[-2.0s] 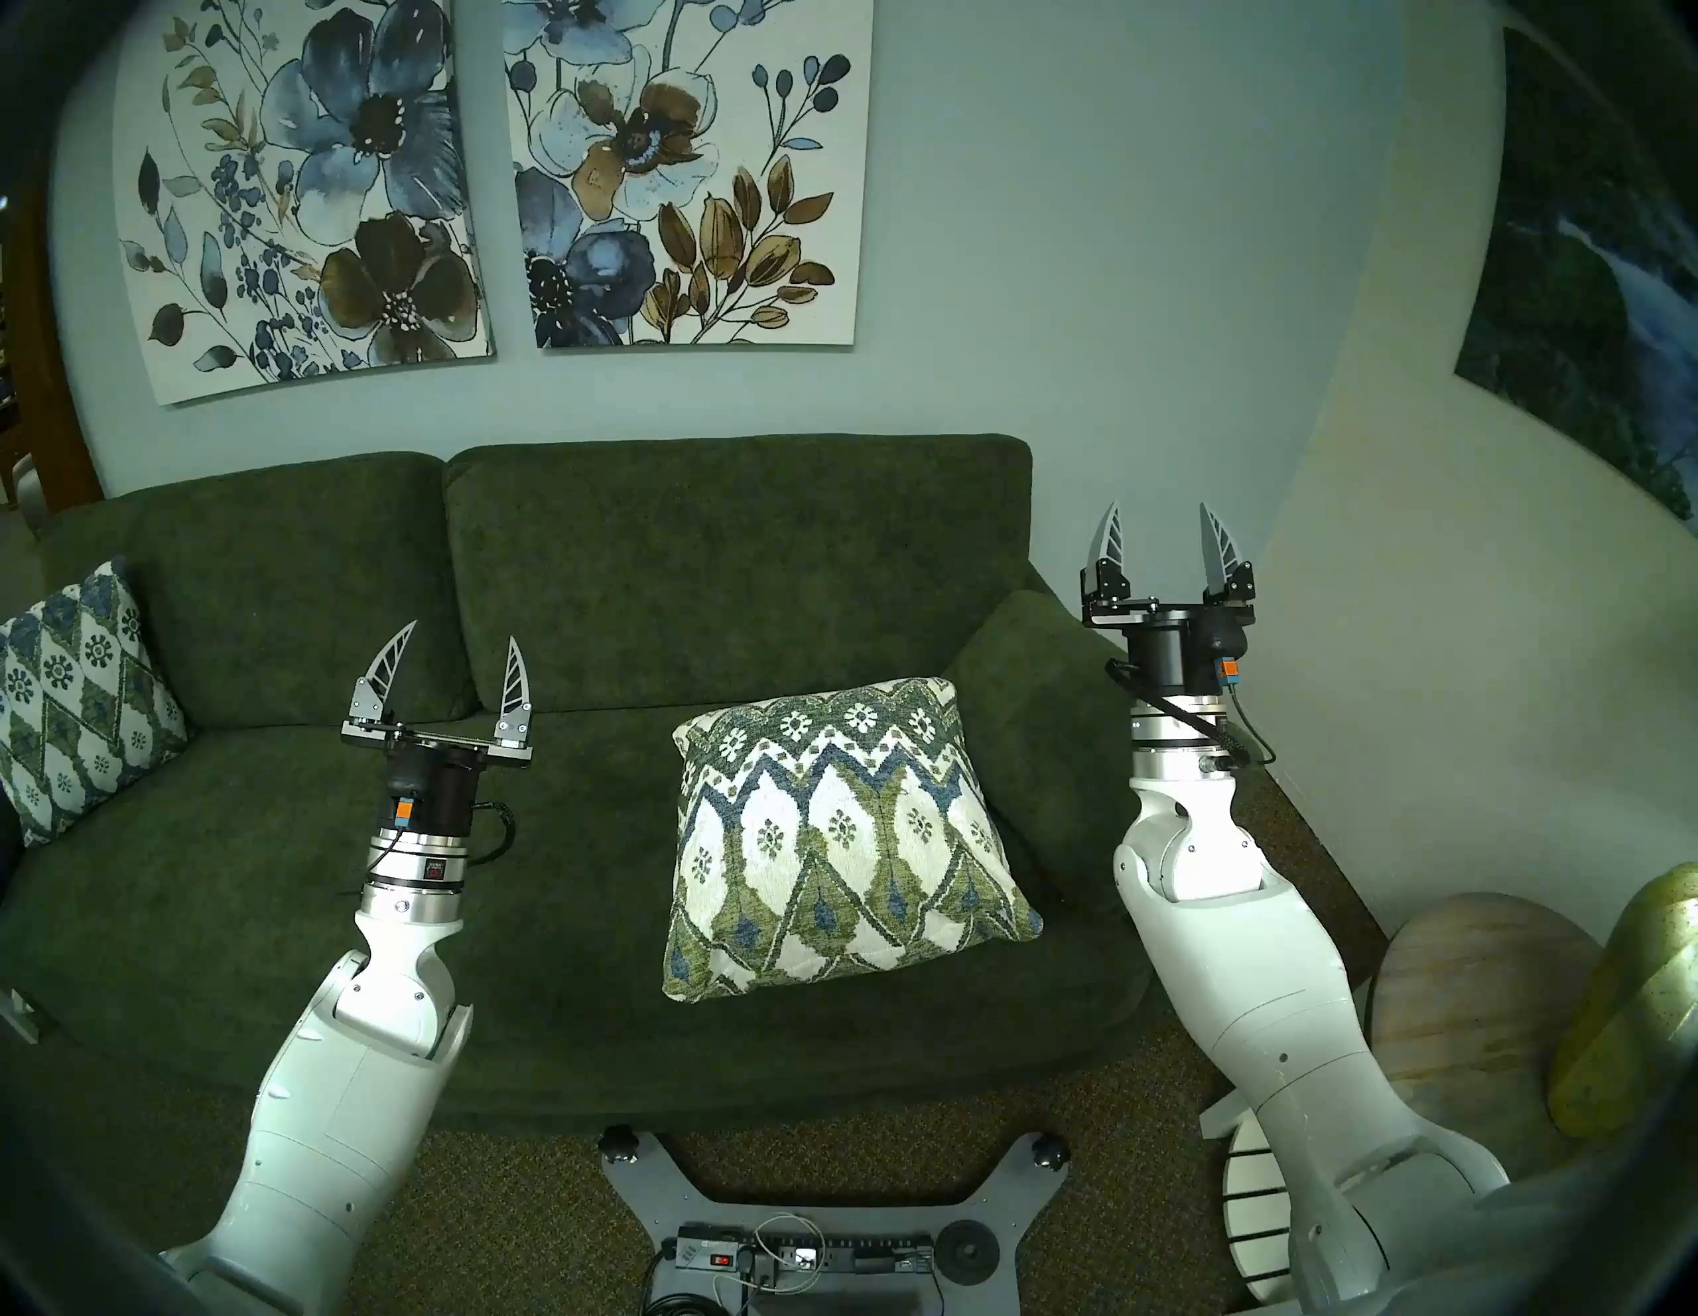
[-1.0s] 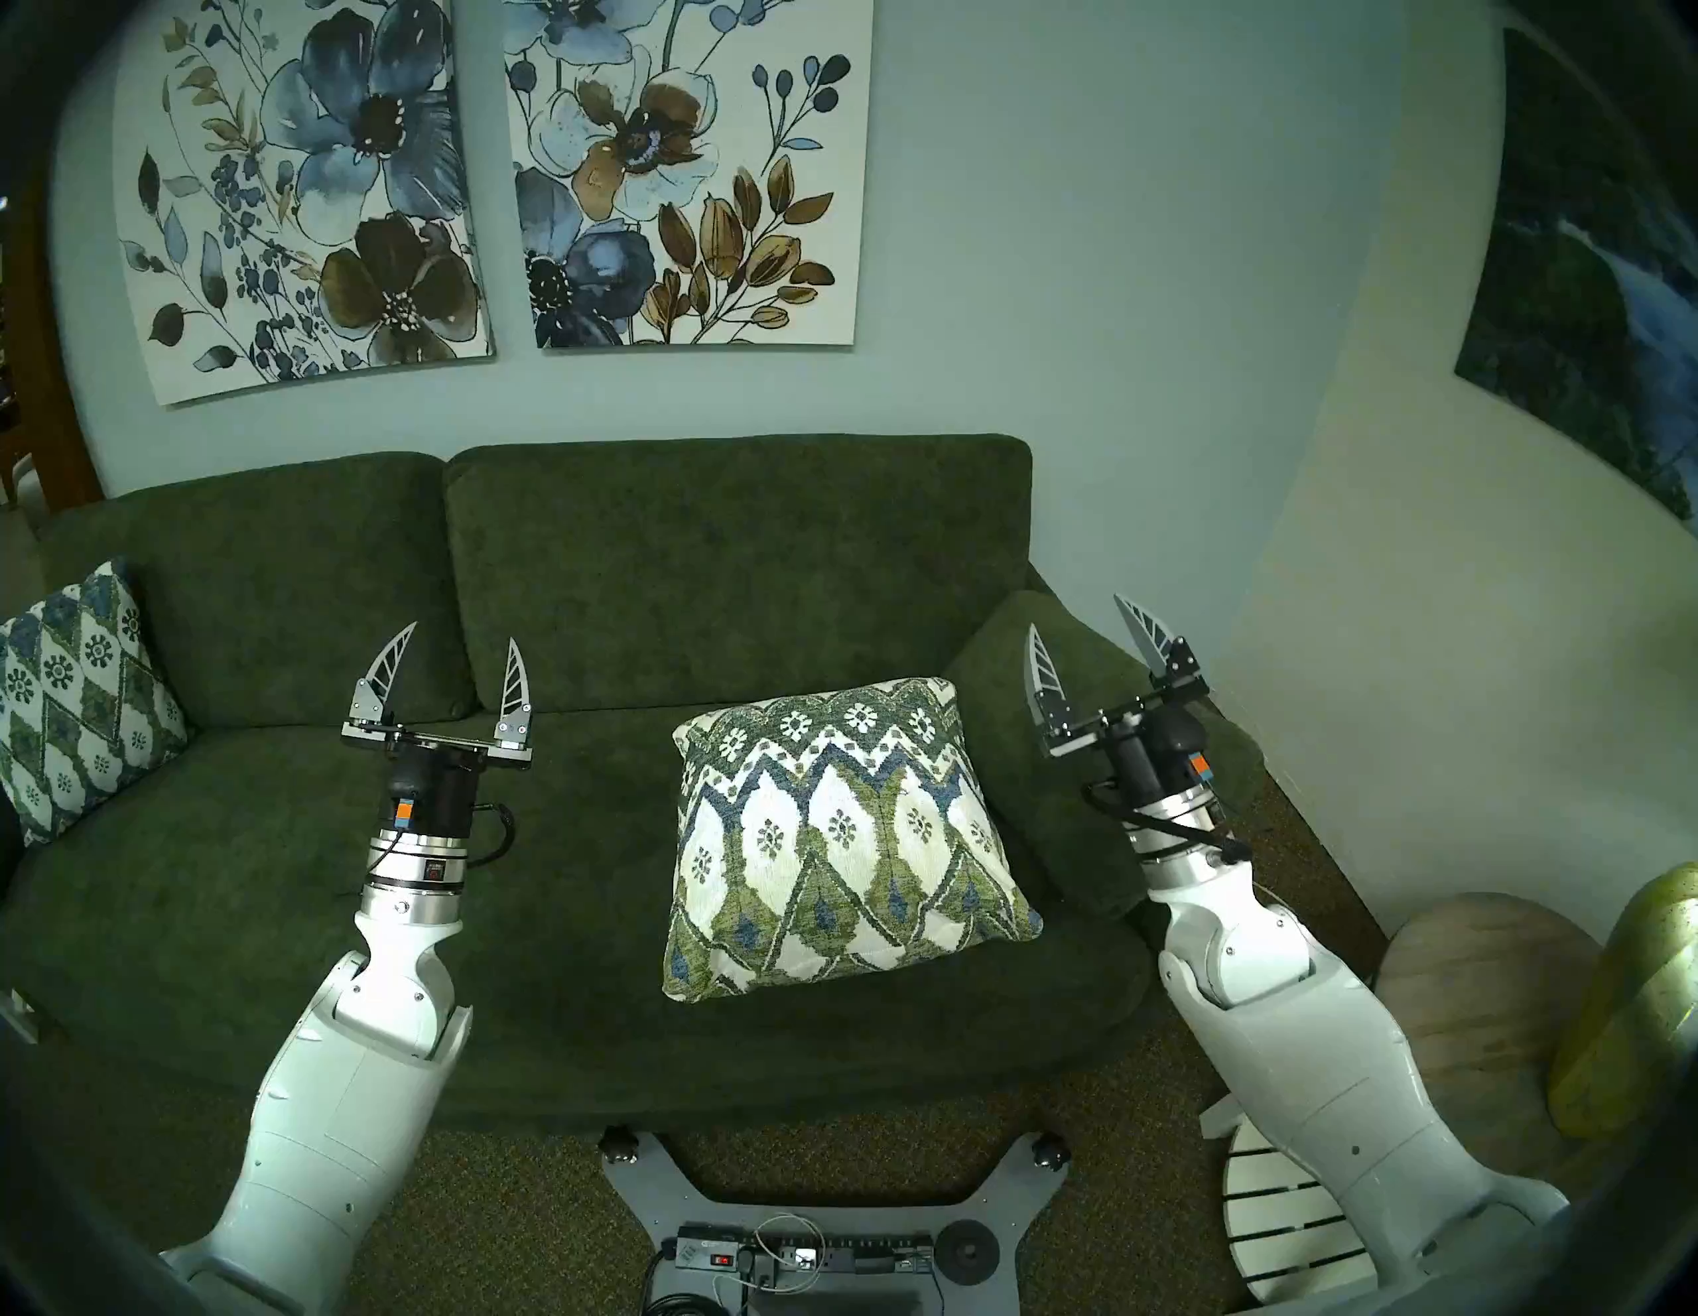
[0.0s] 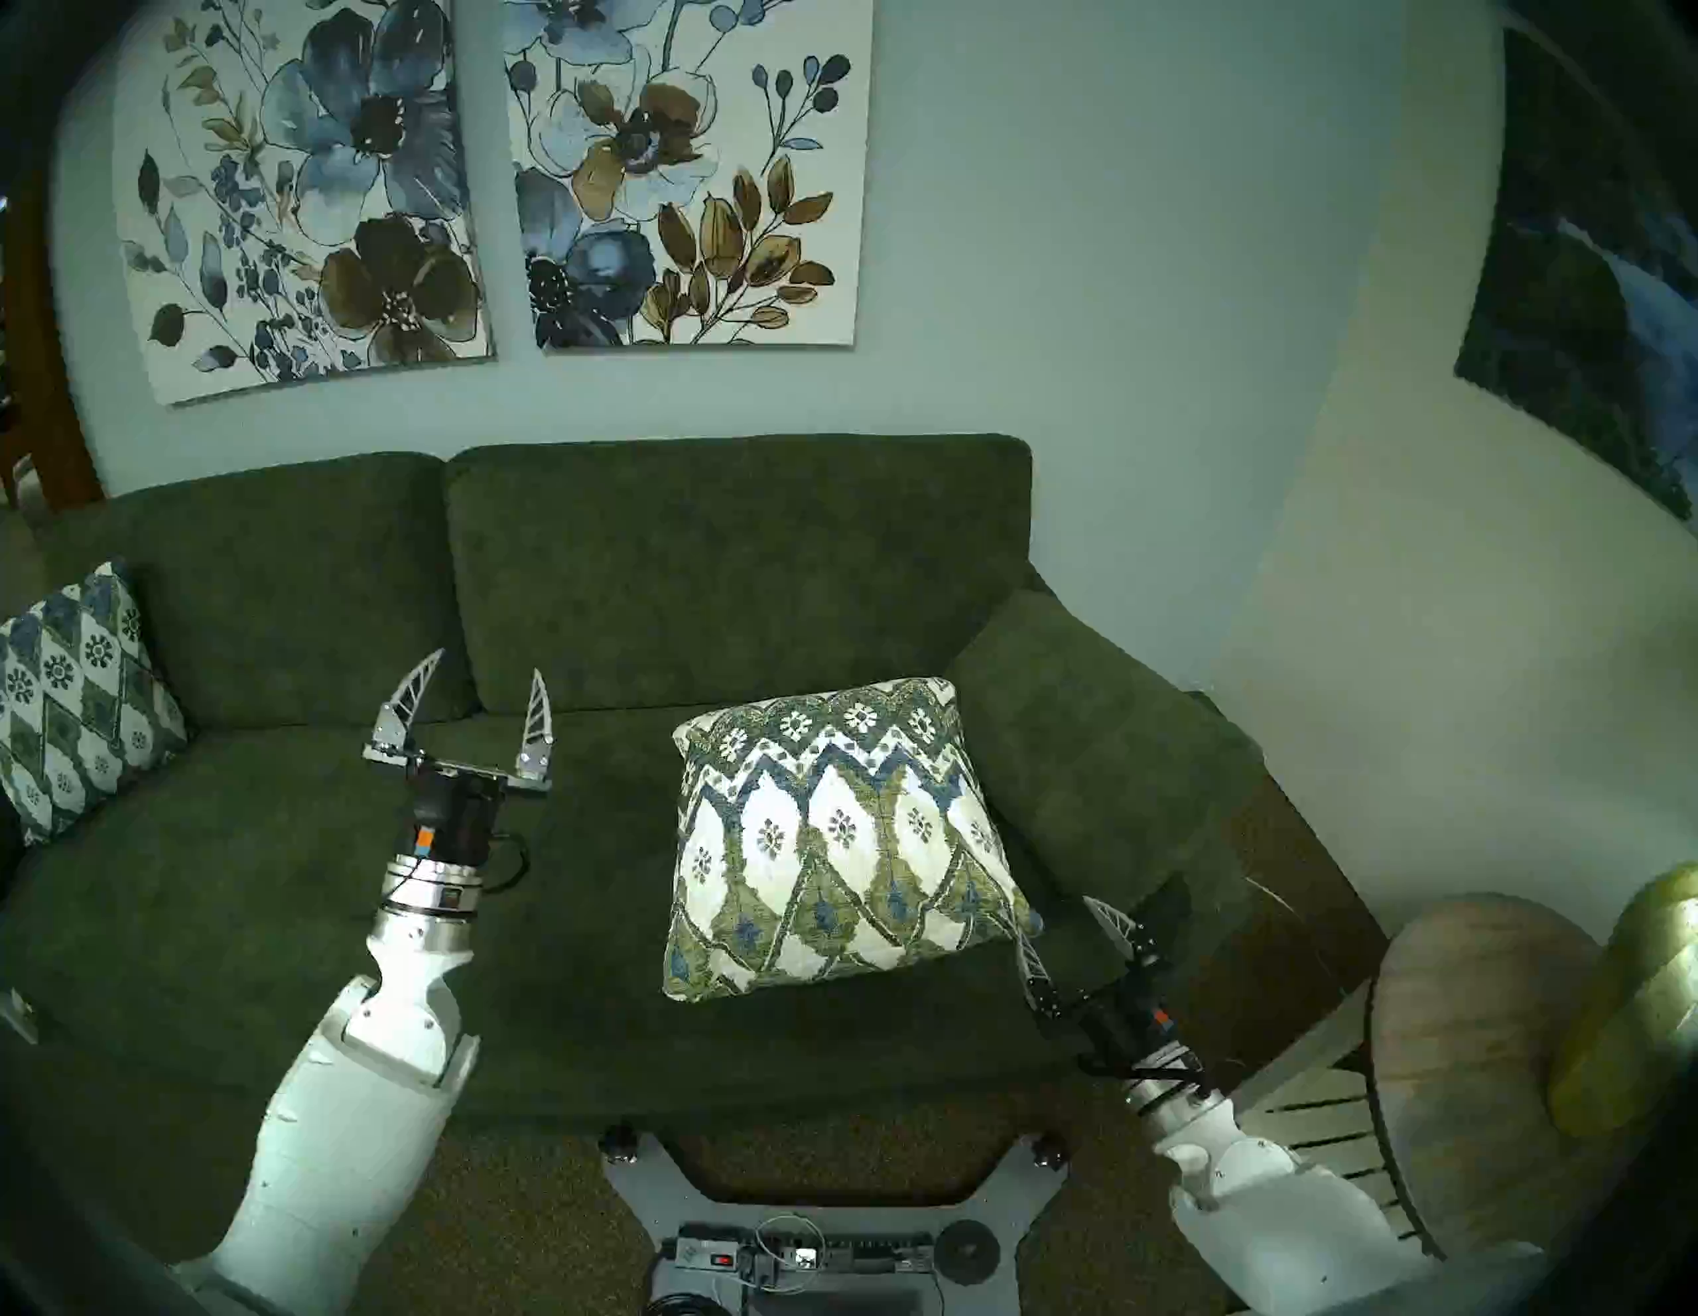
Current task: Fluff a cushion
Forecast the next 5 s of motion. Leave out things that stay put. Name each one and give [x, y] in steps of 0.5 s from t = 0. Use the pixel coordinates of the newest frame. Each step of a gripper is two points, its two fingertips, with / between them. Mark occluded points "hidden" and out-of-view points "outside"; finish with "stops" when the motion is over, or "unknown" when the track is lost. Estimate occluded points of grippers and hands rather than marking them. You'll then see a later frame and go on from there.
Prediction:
green and white patterned cushion: [841, 841] [841, 841] [841, 841] [840, 840] [838, 839] [836, 838] [830, 838] [826, 832] [820, 818] [800, 782] [782, 680]
robot's left gripper: [423, 694]/[517, 711] [502, 880]/[585, 905] [530, 931]/[617, 962] [573, 986]/[649, 1016] [652, 964]/[720, 995] [653, 945]/[718, 976] [641, 952]/[701, 985] [666, 939]/[671, 941] [651, 901]/[656, 903] [637, 800]/[642, 802] [601, 648]/[607, 650]
robot's right gripper: [1104, 932]/[1041, 964] [1063, 949]/[1002, 980] [1069, 925]/[1008, 953] [1060, 926]/[1000, 952] [1040, 925]/[981, 952] [1030, 928]/[972, 956] [1005, 964]/[948, 994] [986, 944]/[985, 945] [980, 948]/[978, 949] [973, 861]/[972, 862] [973, 712]/[971, 713]

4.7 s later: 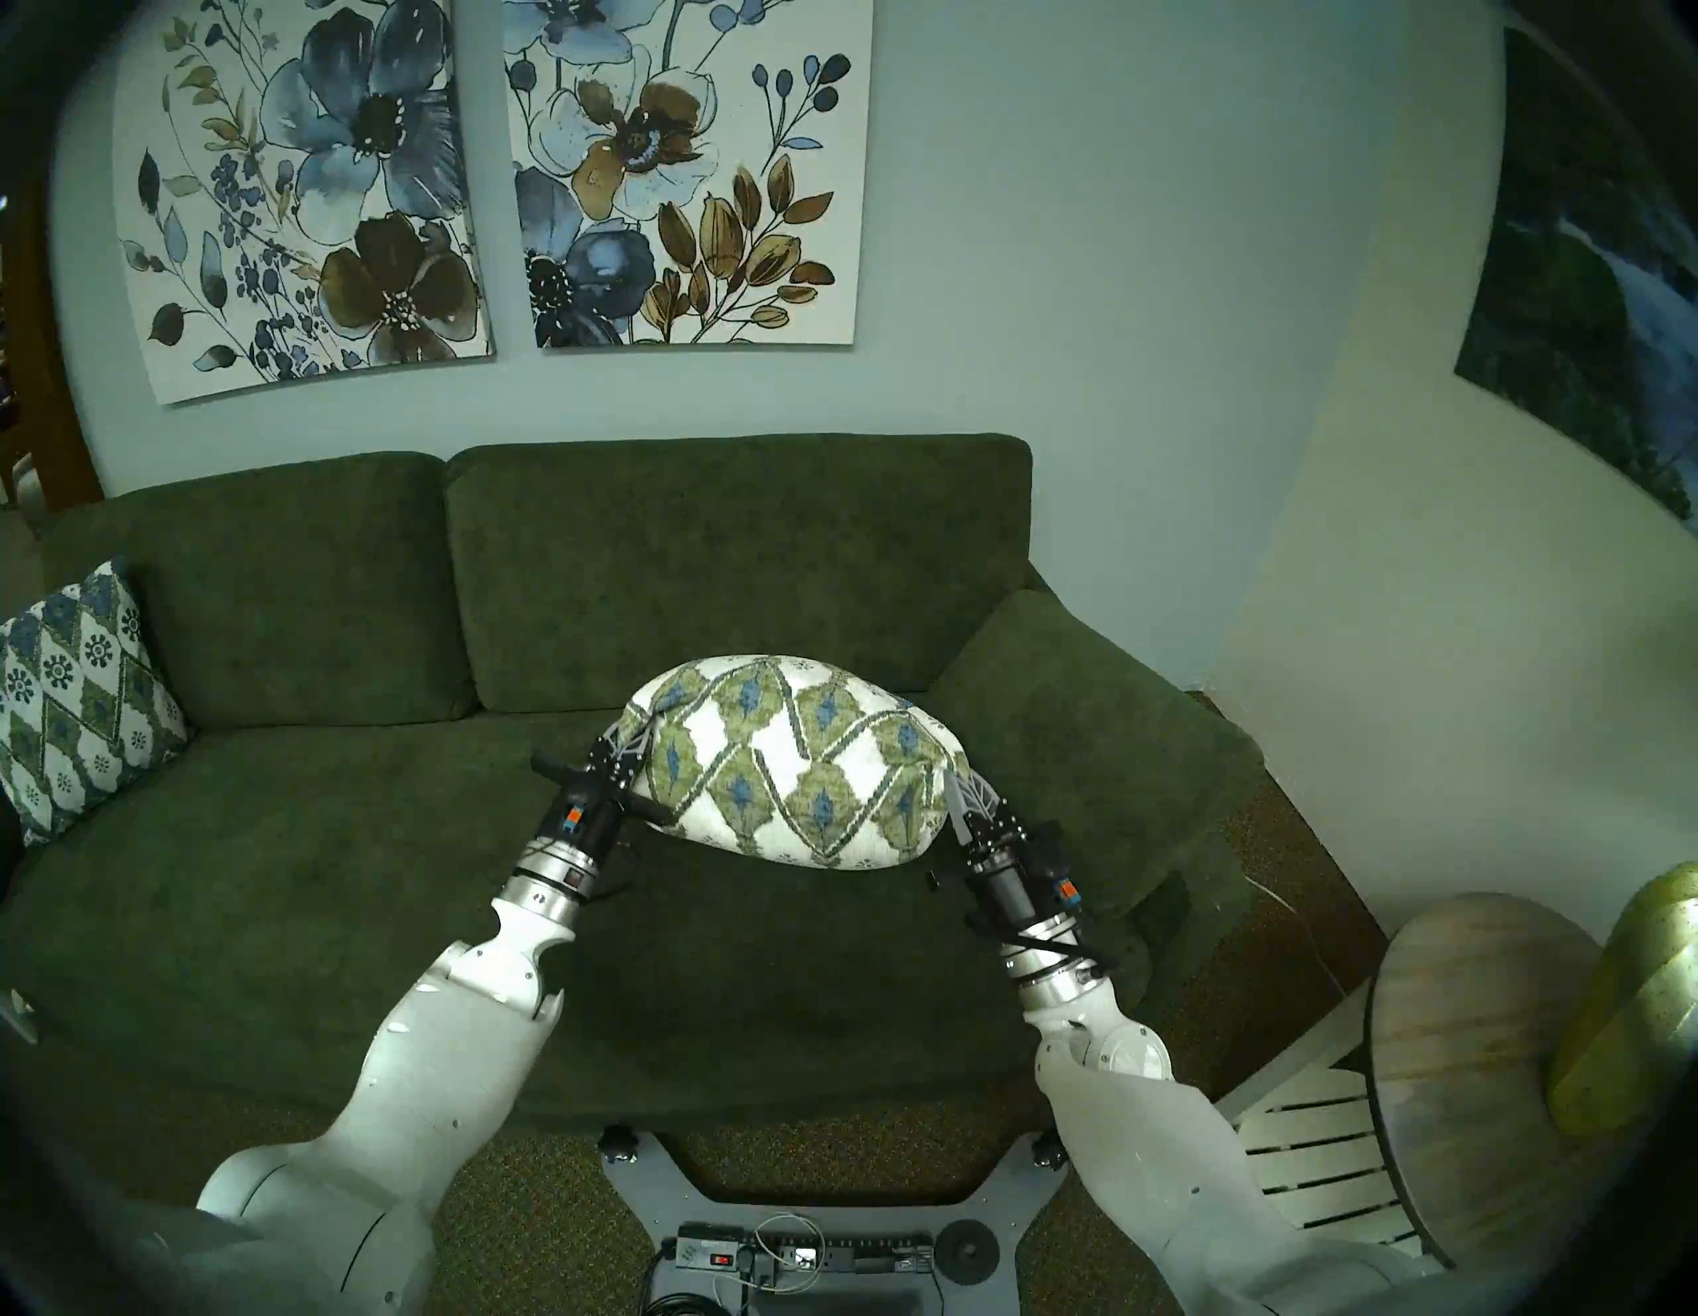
green and white patterned cushion: [788, 761] [778, 625] [775, 483] [786, 697] [792, 865] [786, 884] [776, 801] [766, 674] [762, 562] [767, 627] [775, 827]
robot's left gripper: [622, 740]/[627, 742] [589, 584]/[594, 587] [543, 434]/[550, 436] [618, 679]/[623, 681] [655, 901]/[659, 903] [642, 967]/[647, 968] [621, 778]/[625, 779] [589, 628]/[594, 629] [557, 484]/[563, 485] [588, 629]/[593, 630] [624, 844]/[628, 846]
robot's right gripper: [970, 804]/[968, 805] [979, 649]/[978, 650] [997, 499]/[995, 499] [970, 711]/[969, 712] [929, 948]/[927, 949] [907, 1019]/[906, 1020] [920, 837]/[918, 838] [950, 682]/[948, 683] [970, 536]/[968, 537] [961, 627]/[959, 627] [926, 859]/[925, 860]

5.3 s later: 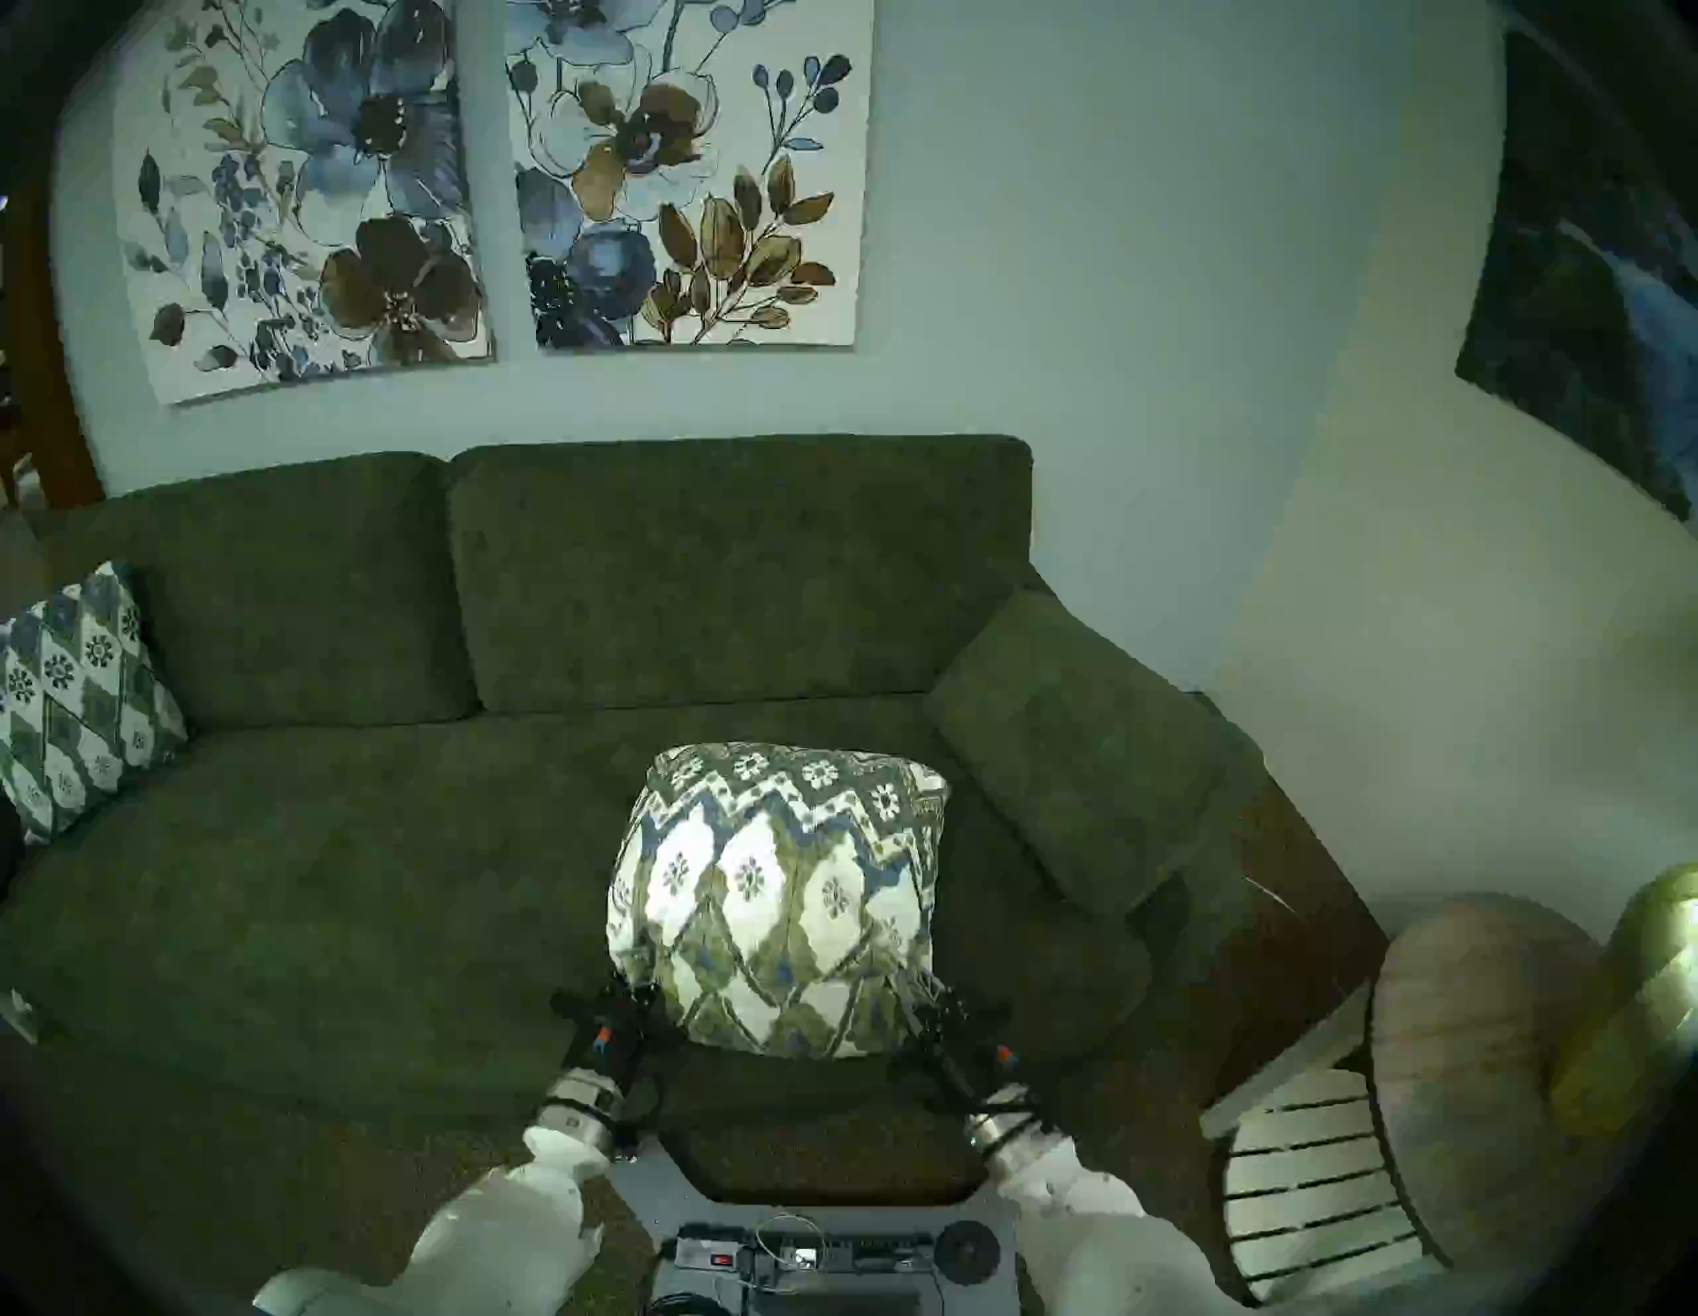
green and white patterned cushion: [780, 897] [780, 891] [777, 884] [771, 818] [764, 753] [761, 631] [783, 501] [812, 682] [801, 815] [799, 860] [795, 853]
robot's left gripper: [635, 971]/[639, 972] [619, 960]/[624, 961] [615, 946]/[619, 947] [618, 898]/[621, 898] [603, 751]/[607, 751] [586, 613]/[591, 613] [570, 482]/[575, 482] [626, 655]/[631, 657] [645, 842]/[649, 844] [641, 905]/[645, 906] [639, 916]/[642, 917]
robot's right gripper: [920, 993]/[918, 994] [929, 994]/[927, 995] [936, 987]/[934, 988] [910, 930]/[908, 931] [920, 777]/[918, 777] [942, 640]/[940, 641] [992, 506]/[990, 506] [999, 653]/[997, 654] [971, 862]/[969, 862] [954, 917]/[953, 917] [945, 954]/[943, 954]

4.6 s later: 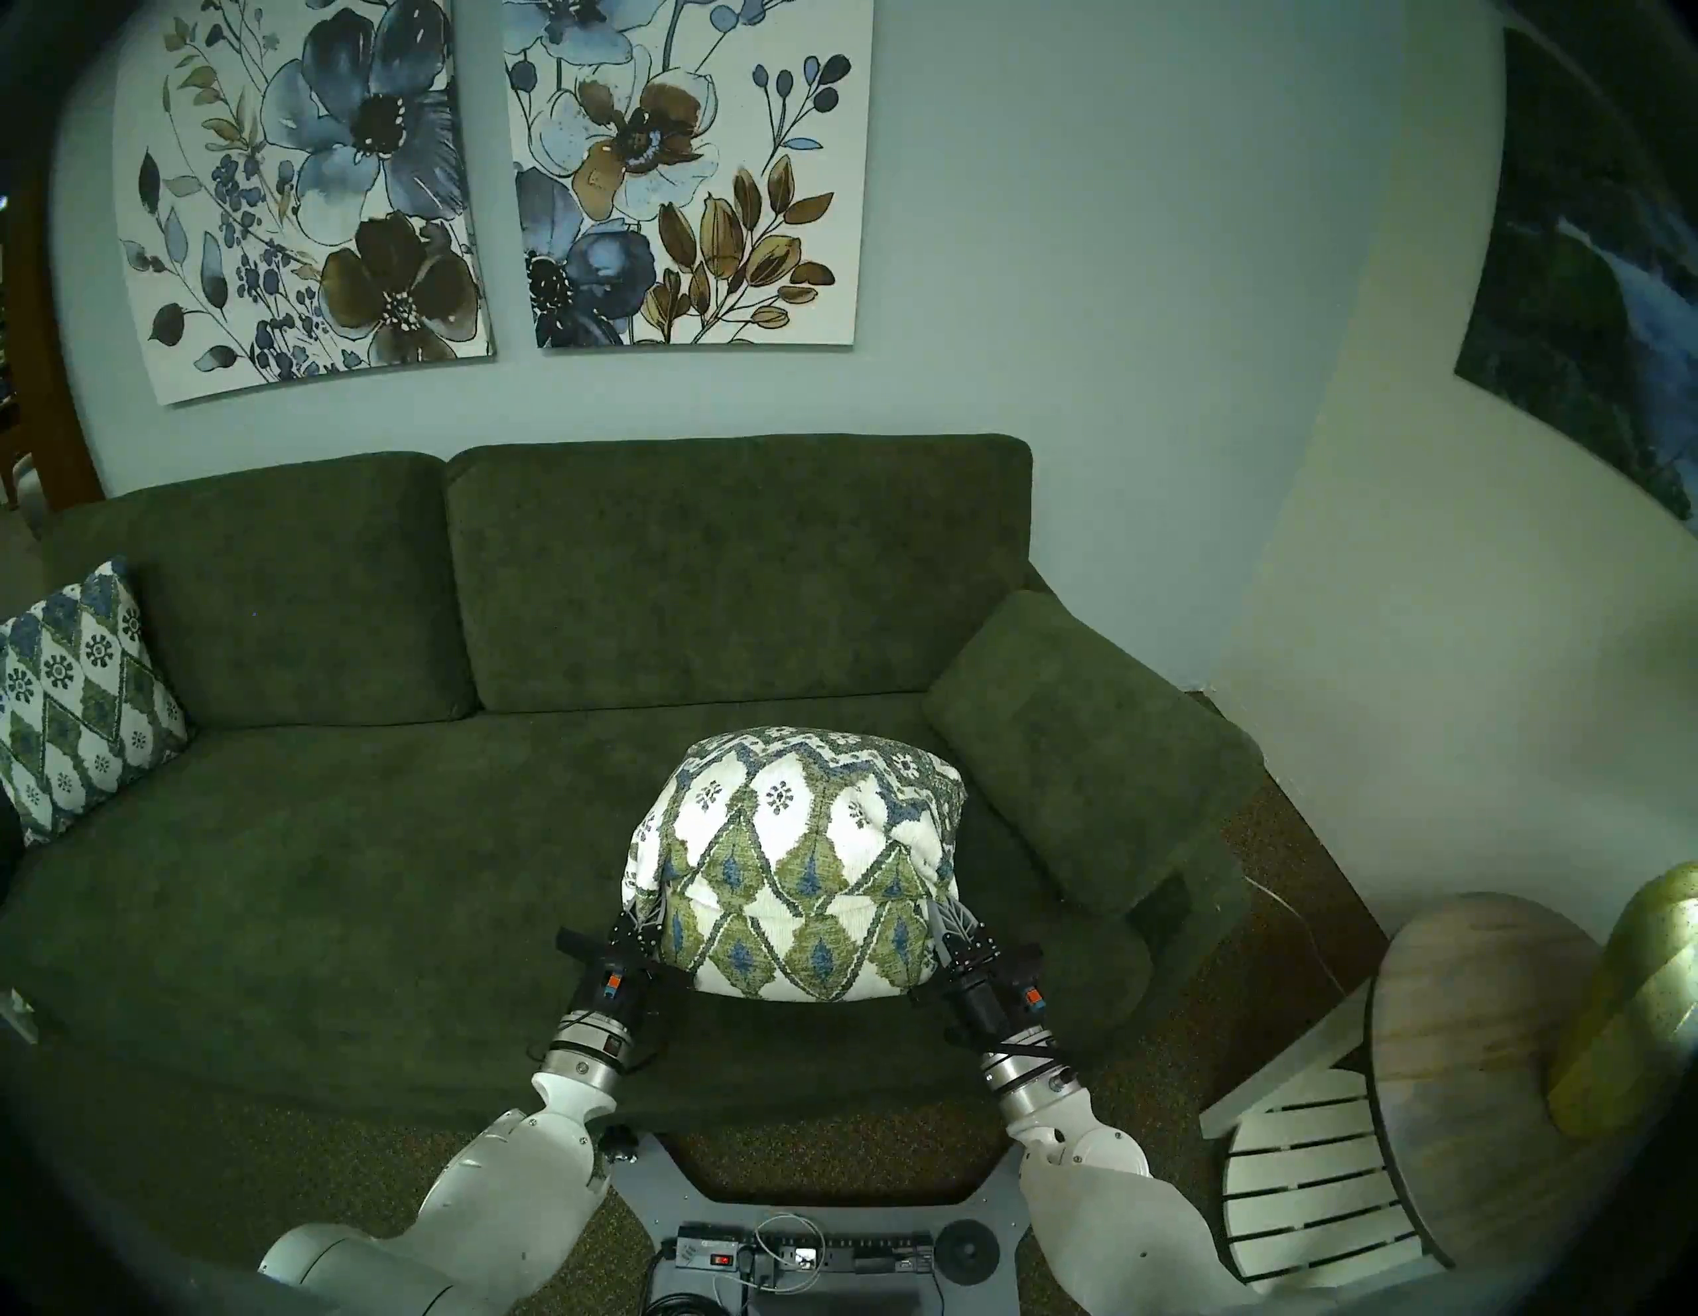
green and white patterned cushion: [799, 865] [794, 849] [790, 834] [807, 798] [820, 763] [821, 769] [821, 835] [818, 926] [817, 938] [824, 931] [816, 918]
robot's left gripper: [641, 910]/[644, 911] [637, 912]/[640, 913] [644, 877]/[647, 878] [625, 812]/[688, 825] [611, 725]/[684, 739] [577, 702]/[657, 713] [531, 703]/[619, 709] [529, 726]/[619, 732] [556, 795]/[640, 804] [558, 791]/[643, 801] [688, 886]/[770, 914]
robot's right gripper: [952, 924]/[950, 925] [955, 949]/[944, 953] [964, 854]/[901, 880] [1034, 749]/[966, 770] [1103, 746]/[1032, 760] [1107, 638]/[1029, 653] [1018, 617]/[940, 641] [1000, 747]/[932, 759] [981, 964]/[919, 976] [995, 971]/[934, 975] [981, 919]/[921, 922]

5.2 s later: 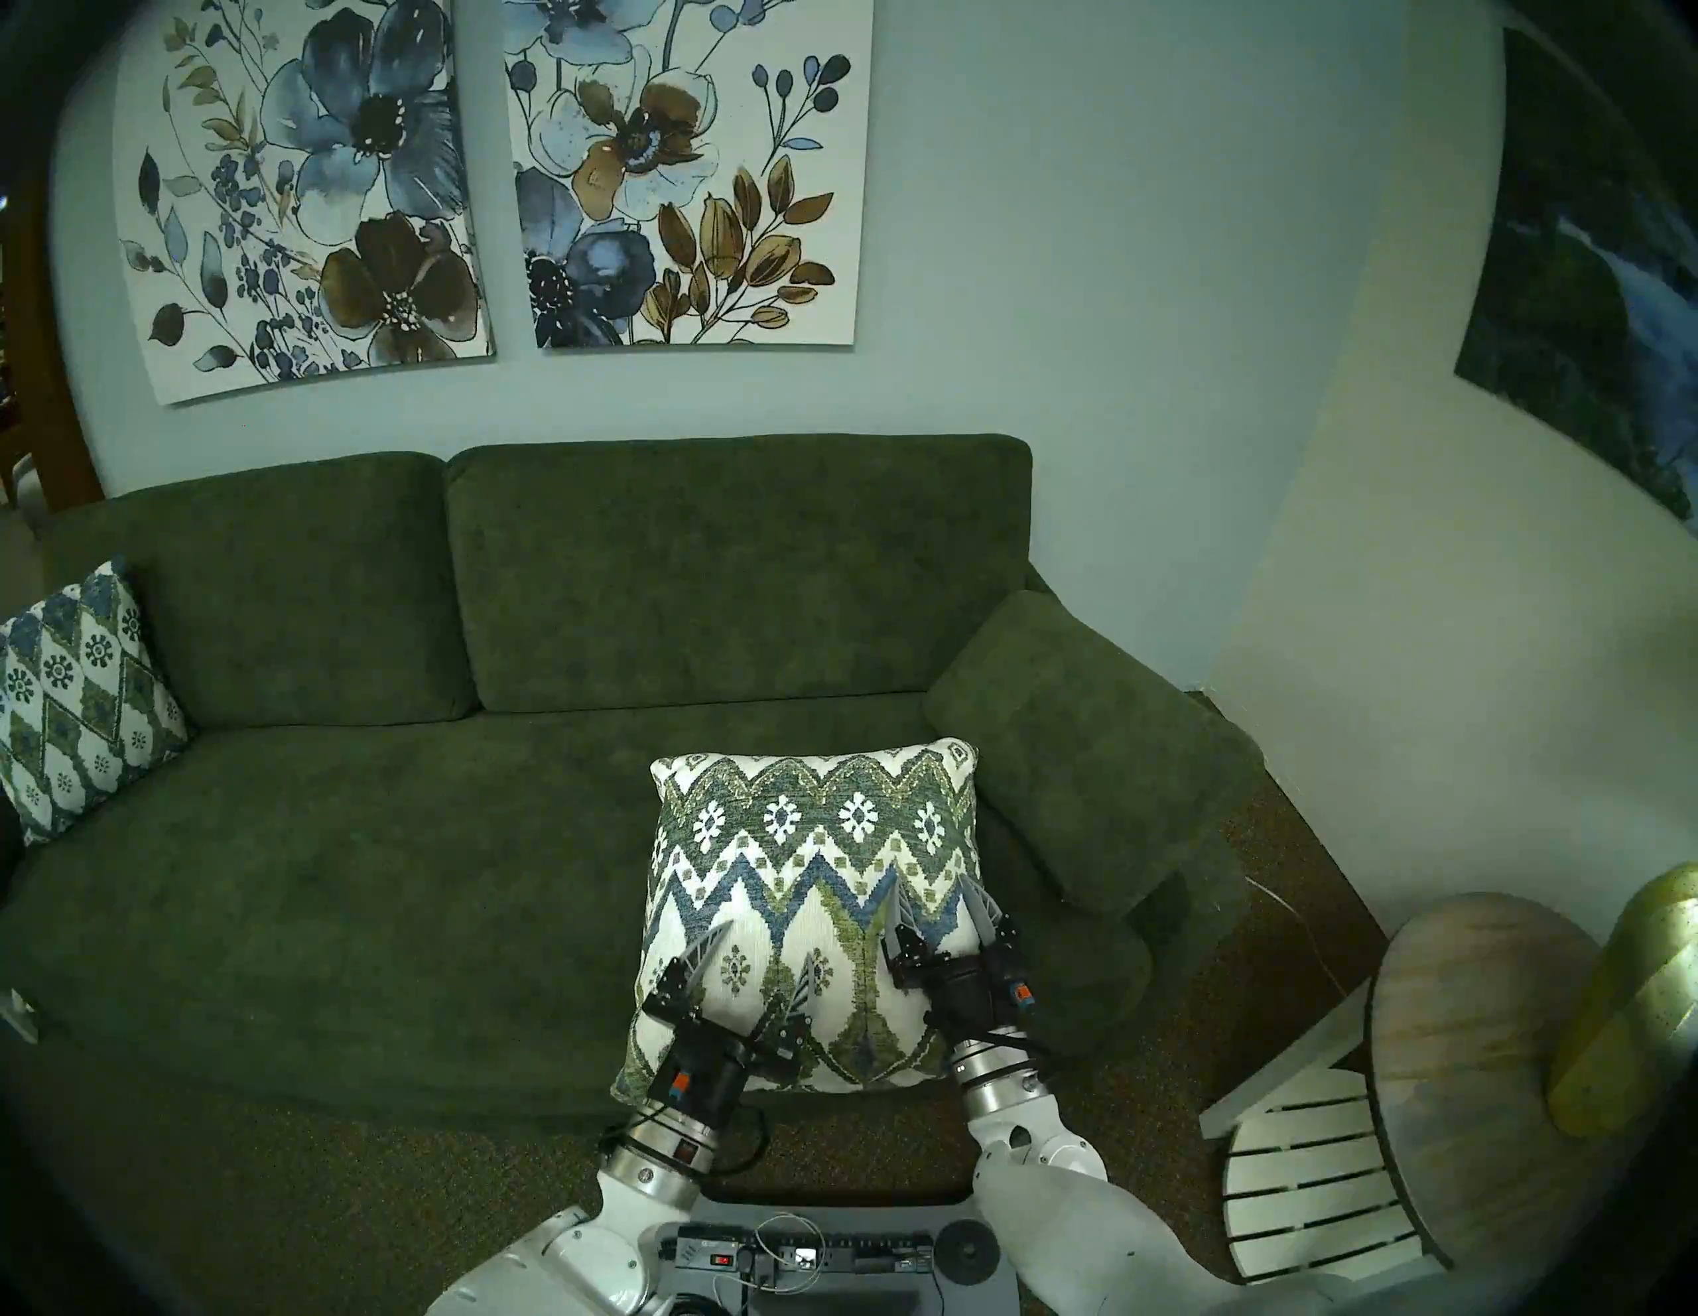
robot's left gripper: [709, 959]/[785, 992] [676, 956]/[744, 989] [696, 937]/[762, 969] [703, 939]/[771, 968] [700, 960]/[767, 991] [718, 913]/[786, 948] [744, 841]/[817, 884] [684, 763]/[760, 806] [665, 802]/[732, 841] [679, 843]/[742, 878] [681, 880]/[745, 910]
robot's right gripper: [968, 912]/[908, 919] [946, 893]/[884, 907] [912, 778]/[847, 803] [881, 847]/[819, 874] [918, 937]/[858, 954] [930, 922]/[871, 934] [928, 924]/[868, 937] [919, 919]/[860, 932] [915, 917]/[855, 931] [912, 925]/[852, 941] [909, 941]/[849, 961]

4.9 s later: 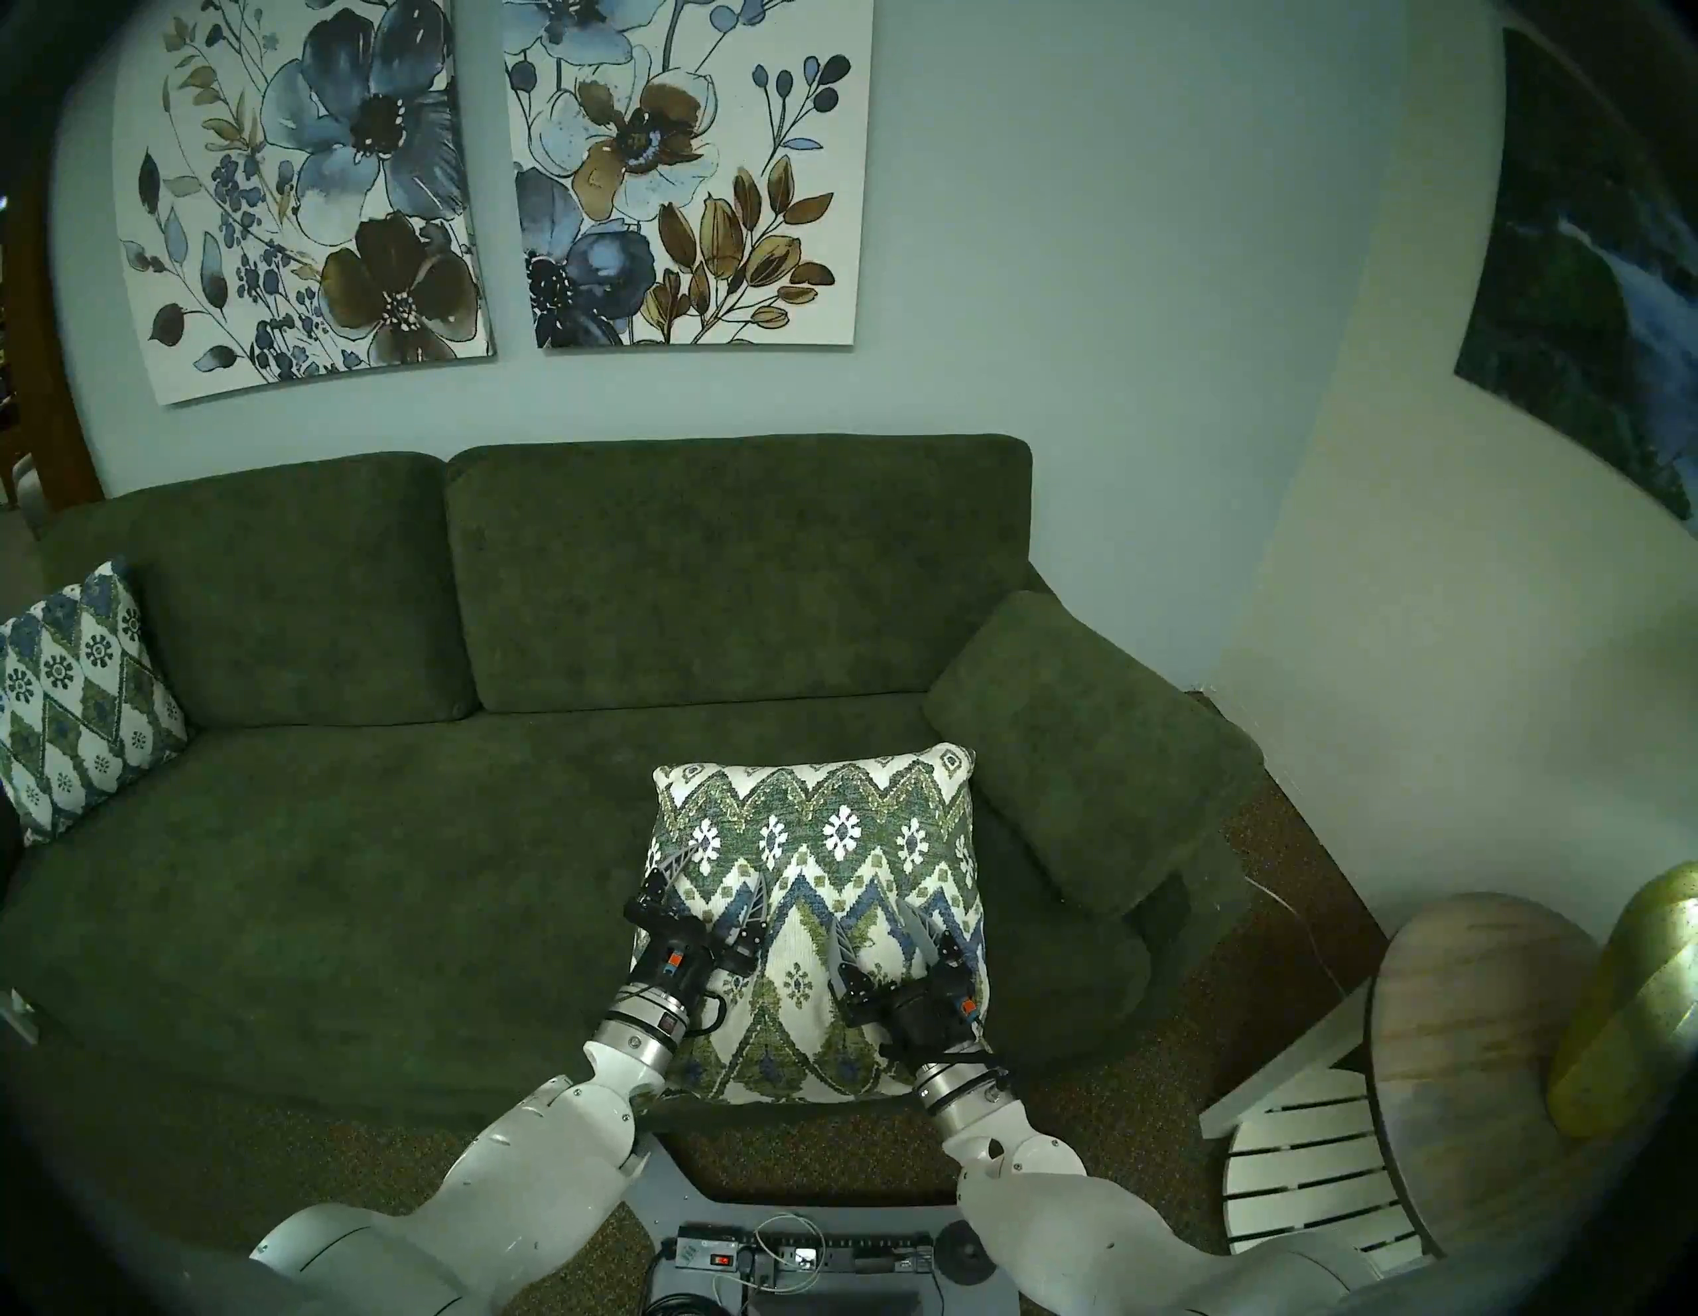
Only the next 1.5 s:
robot's left gripper: [682, 874]/[745, 905] [678, 900]/[742, 926] [671, 857]/[737, 880] [653, 725]/[726, 743]
robot's right gripper: [910, 938]/[850, 957] [908, 953]/[848, 975] [892, 918]/[832, 945] [872, 789]/[808, 819]

